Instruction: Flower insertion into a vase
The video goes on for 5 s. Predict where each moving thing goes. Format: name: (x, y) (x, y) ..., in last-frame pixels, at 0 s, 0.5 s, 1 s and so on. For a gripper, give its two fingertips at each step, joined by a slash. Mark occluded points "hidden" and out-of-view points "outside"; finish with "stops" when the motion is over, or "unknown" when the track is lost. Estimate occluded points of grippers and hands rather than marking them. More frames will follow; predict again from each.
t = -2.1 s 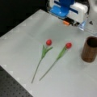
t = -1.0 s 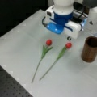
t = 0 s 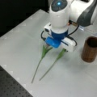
red tulip with closed leaves: (57, 59) (57, 59) (57, 59) (57, 59) (57, 59) (57, 59) (57, 59) (58, 57) (59, 49) (62, 39) (66, 28)
gripper: (55, 44)/(65, 51) (54, 46)/(65, 53) (54, 51)/(64, 58) (55, 52)/(64, 59) (54, 54)/(63, 61) (54, 57)/(61, 62) (56, 60)/(57, 61) (57, 58)/(58, 59) (58, 50)/(59, 51) (61, 40)/(61, 41) (64, 34)/(64, 34)

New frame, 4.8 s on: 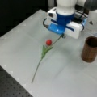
red tulip with closed leaves: (64, 33) (69, 21) (77, 12) (88, 12) hidden hidden hidden hidden hidden (95, 40) (95, 37)
gripper: (62, 37)/(63, 37) (68, 25)/(69, 25) (75, 14)/(75, 15) (87, 15)/(88, 15) outside outside outside outside outside outside outside

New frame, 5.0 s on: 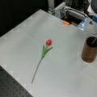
red tulip with closed leaves: (95, 37) (95, 35) (95, 34) (95, 33) stops
gripper: outside outside outside (95, 32)/outside (88, 30)/outside (81, 28)/(94, 36) (73, 24)/(86, 32) (63, 26)/(76, 32) (55, 28)/(67, 34) (51, 30)/(63, 36) (46, 31)/(56, 38)

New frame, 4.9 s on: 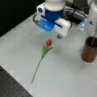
red tulip with spread leaves: (42, 59) (42, 59) (42, 59) (42, 59) (42, 59) (42, 59) (42, 59) (42, 59) (41, 58) (40, 58) (40, 53)
gripper: (48, 31)/(58, 37) (38, 32)/(48, 38) (34, 39)/(44, 45) (35, 42)/(45, 49) (38, 44)/(47, 50) (38, 48)/(48, 54) (38, 53)/(46, 59) (38, 55)/(46, 61) (39, 57)/(42, 59) (40, 58)/(41, 59) (41, 55)/(42, 55)

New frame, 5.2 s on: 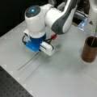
red tulip with spread leaves: (40, 50) (42, 42) (46, 34) (60, 28) (72, 25) (92, 22) (95, 27) (95, 27) (95, 29) (95, 31) (95, 34)
gripper: (41, 51)/(42, 51) (42, 43)/(43, 43) (47, 35)/(47, 36) (60, 29)/(61, 29) (72, 27)/(73, 27) (94, 22)/(94, 22) outside outside outside outside outside

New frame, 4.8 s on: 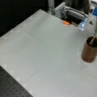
red tulip with spread leaves: (95, 34) (95, 35) (95, 34) (95, 34) (95, 34) (95, 36) (95, 39) (95, 42) stops
gripper: outside outside outside outside outside outside outside outside (94, 31)/outside (88, 30)/outside (82, 27)/(95, 36)

